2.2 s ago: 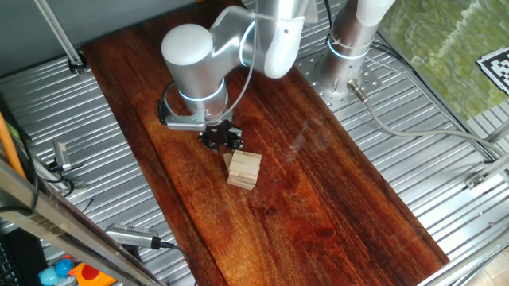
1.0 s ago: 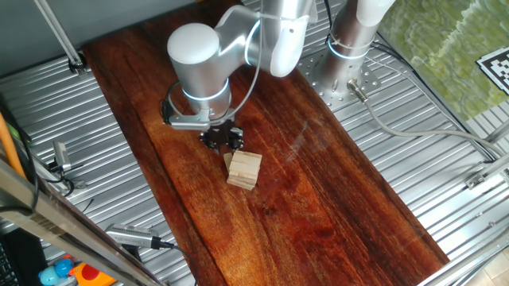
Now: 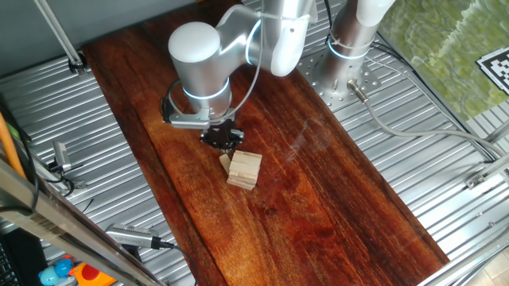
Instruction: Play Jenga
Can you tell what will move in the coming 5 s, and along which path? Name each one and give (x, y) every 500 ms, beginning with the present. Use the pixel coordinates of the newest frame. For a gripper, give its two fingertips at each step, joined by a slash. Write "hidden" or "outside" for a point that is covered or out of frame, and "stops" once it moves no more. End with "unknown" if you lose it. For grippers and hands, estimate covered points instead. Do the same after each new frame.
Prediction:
gripper: (227, 152)/(227, 152) (227, 152)/(226, 152) (229, 153)/(222, 153) (226, 154)/(219, 154) (223, 155)/(220, 155) (220, 157)/(220, 157) (221, 155)/(215, 155) (221, 155)/(215, 155) (221, 155)/(214, 155) (222, 157)/(209, 157) (218, 158)/(205, 158)

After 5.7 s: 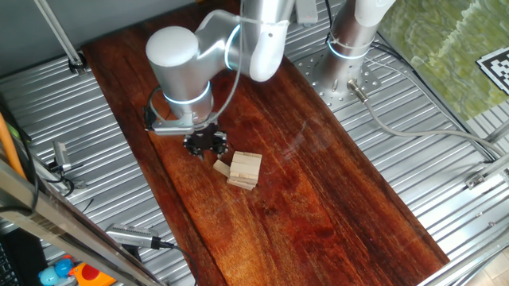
gripper: (218, 157)/(205, 157) (217, 156)/(204, 159) (216, 156)/(198, 166) (212, 159)/(197, 172) (209, 162)/(200, 172) (210, 163)/(200, 172) (210, 162)/(200, 171) stops

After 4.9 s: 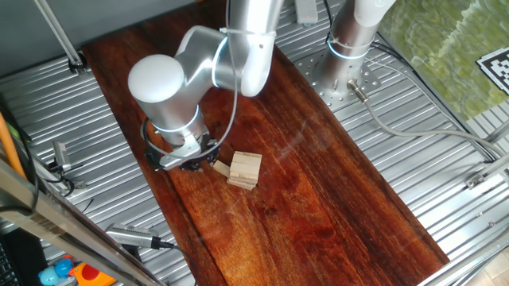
gripper: (209, 165)/(203, 168) (209, 165)/(203, 168) (212, 161)/(199, 172) (214, 155)/(196, 176) stops

